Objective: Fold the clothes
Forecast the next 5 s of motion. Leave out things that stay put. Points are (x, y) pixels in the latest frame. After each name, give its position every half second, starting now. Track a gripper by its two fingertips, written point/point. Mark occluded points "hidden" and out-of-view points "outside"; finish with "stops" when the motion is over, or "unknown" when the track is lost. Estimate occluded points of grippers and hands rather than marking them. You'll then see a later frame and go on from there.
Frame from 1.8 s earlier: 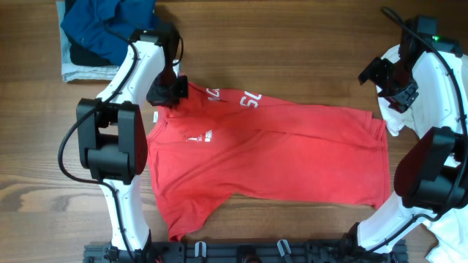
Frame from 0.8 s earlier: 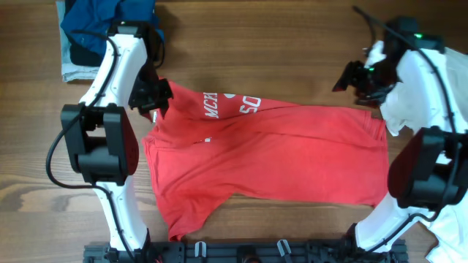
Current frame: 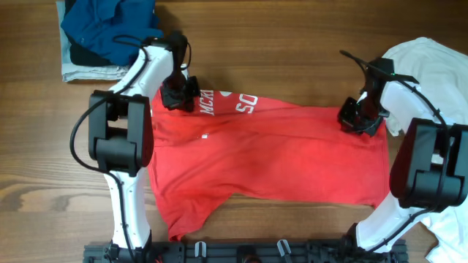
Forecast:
red t-shirt with white lettering: (257, 152) (254, 140) (243, 136) (243, 136) (243, 136) (243, 136) (243, 136) (243, 136) (243, 136) (244, 134) (245, 121)
robot's left gripper: (193, 110)/(194, 110) (185, 86)/(188, 85) (135, 72)/(159, 60) (108, 135)/(145, 116) (154, 209)/(183, 191) (156, 213)/(181, 193) (165, 222)/(184, 206) (179, 213)/(179, 213) (179, 212)/(180, 212) (180, 204)/(180, 204) (175, 128)/(175, 128)
robot's right gripper: (342, 129)/(344, 130) (351, 112)/(355, 115) (369, 71)/(391, 88) (372, 106)/(408, 132) (332, 146)/(359, 168) (333, 138)/(360, 160) (333, 137)/(360, 160) (362, 148)/(381, 179) (357, 168)/(366, 190) (363, 180)/(363, 180) (370, 143)/(370, 143)

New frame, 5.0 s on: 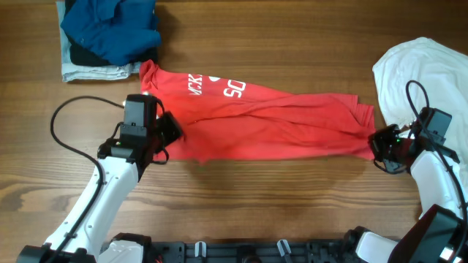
robot's left gripper: (175, 128)/(175, 128) (165, 99)/(167, 98) (176, 139)/(192, 128) (188, 133)/(199, 126) (196, 114)/(196, 113) (181, 86)/(185, 83) (167, 114)/(194, 97) (164, 127)/(192, 110) (164, 131)/(192, 114) (163, 134)/(192, 117) (163, 113)/(195, 101)
robot's right gripper: (370, 143)/(370, 143) (371, 129)/(371, 129) (357, 111)/(371, 136) (353, 114)/(368, 136) (356, 118)/(366, 133) (363, 114)/(371, 127) (383, 75)/(401, 101) (351, 117)/(373, 136) (352, 122)/(375, 139) (375, 122)/(375, 122) (352, 108)/(352, 108)

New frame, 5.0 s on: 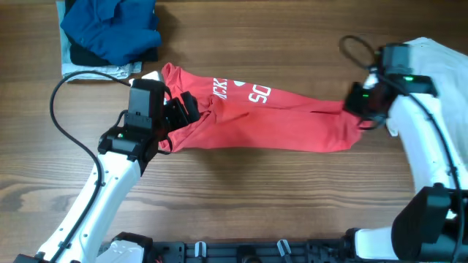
red t-shirt with white lettering: (252, 117) (246, 117) (246, 117) (246, 117) (245, 116) (245, 115) (245, 115) (250, 114) (264, 114) (265, 114) (260, 114)
robot's left gripper: (163, 113)/(195, 101) (162, 118)/(195, 105) (162, 121)/(194, 109) (162, 123)/(194, 111) (162, 124)/(194, 111) (163, 126)/(195, 114) (163, 126)/(195, 114) (163, 123)/(195, 111) (163, 125)/(195, 113) stops
robot's right gripper: (352, 108)/(352, 108) (291, 113)/(318, 119) (296, 117)/(296, 117) (308, 101)/(310, 101) (287, 142)/(295, 145) (319, 99)/(352, 109) (331, 111)/(354, 123) (315, 120)/(329, 126) (341, 125)/(341, 125) (305, 107)/(306, 107) (337, 106)/(338, 106)

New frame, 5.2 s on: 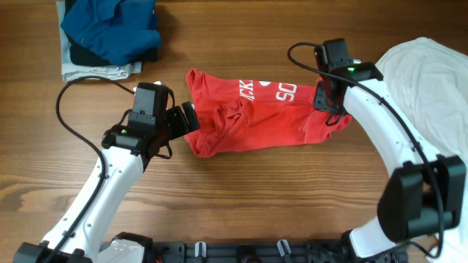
red t-shirt with white lettering: (260, 114) (254, 114) (254, 114) (254, 114) (253, 114) (252, 114) (252, 114) (253, 114) (247, 115) (211, 115) (209, 111)
robot's left gripper: (162, 127)/(195, 114) (162, 127)/(195, 114) (162, 128)/(194, 116) (162, 129)/(194, 116) (162, 131)/(194, 118) (161, 132)/(194, 120) (172, 126)/(203, 117) (180, 116)/(200, 106) (218, 123)/(235, 118) (201, 121)/(201, 121) (185, 97)/(185, 97)
robot's right gripper: (335, 105)/(336, 105) (279, 119)/(298, 120) (311, 94)/(312, 94) (282, 128)/(282, 128) (286, 96)/(286, 96) (278, 113)/(283, 115) (270, 90)/(291, 96) (278, 104)/(303, 107) (280, 109)/(305, 111) (284, 114)/(311, 116) (285, 115)/(313, 117)

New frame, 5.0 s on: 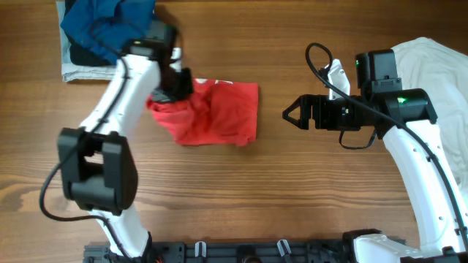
red t-shirt with white lettering: (209, 111) (243, 116) (243, 115) (241, 115) (241, 115) (242, 115) (241, 115) (244, 113) (243, 111) (243, 111) (259, 119)
robot's left gripper: (185, 97)/(185, 97) (246, 106)/(248, 107) (250, 102)/(279, 106) (184, 107)/(214, 88) (205, 123)/(229, 100) (219, 117)/(236, 99) (227, 83)/(228, 82) (265, 65)/(266, 64) (213, 69)/(241, 50) (156, 109)/(187, 87) (155, 109)/(185, 87)
robot's right gripper: (285, 115)/(313, 117) (284, 126)/(312, 129) (285, 111)/(314, 116) (286, 111)/(315, 117) (287, 115)/(316, 121) (287, 118)/(316, 124) (289, 118)/(318, 123) (289, 117)/(318, 123) (288, 114)/(315, 120) (255, 126)/(265, 129) (295, 133)/(317, 138)

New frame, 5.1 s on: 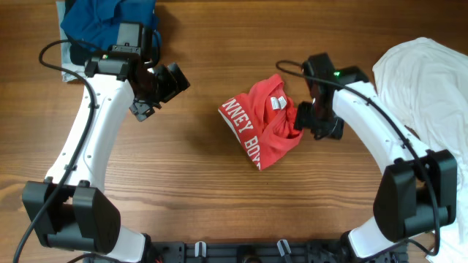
red t-shirt with white lettering: (263, 121) (263, 121) (264, 121) (270, 122) (273, 122) (271, 121) (272, 121) (274, 121) (274, 113) (236, 75) (200, 42)
robot's left gripper: (155, 109)/(185, 87) (155, 108)/(185, 86) (154, 108)/(185, 87) (154, 108)/(185, 87) (153, 108)/(184, 87) (152, 108)/(183, 87) (201, 134)/(231, 122) (233, 147)/(257, 134) (251, 127)/(257, 123) (224, 66)/(225, 66) (177, 27)/(177, 27)
robot's right gripper: (301, 128)/(326, 134) (260, 144)/(283, 135) (278, 135)/(278, 135) (325, 118)/(326, 118) (303, 105)/(310, 107) (251, 112)/(252, 114) (277, 77)/(303, 82) (284, 80)/(313, 87) (285, 83)/(313, 90) (285, 90)/(314, 98) (286, 95)/(314, 102)

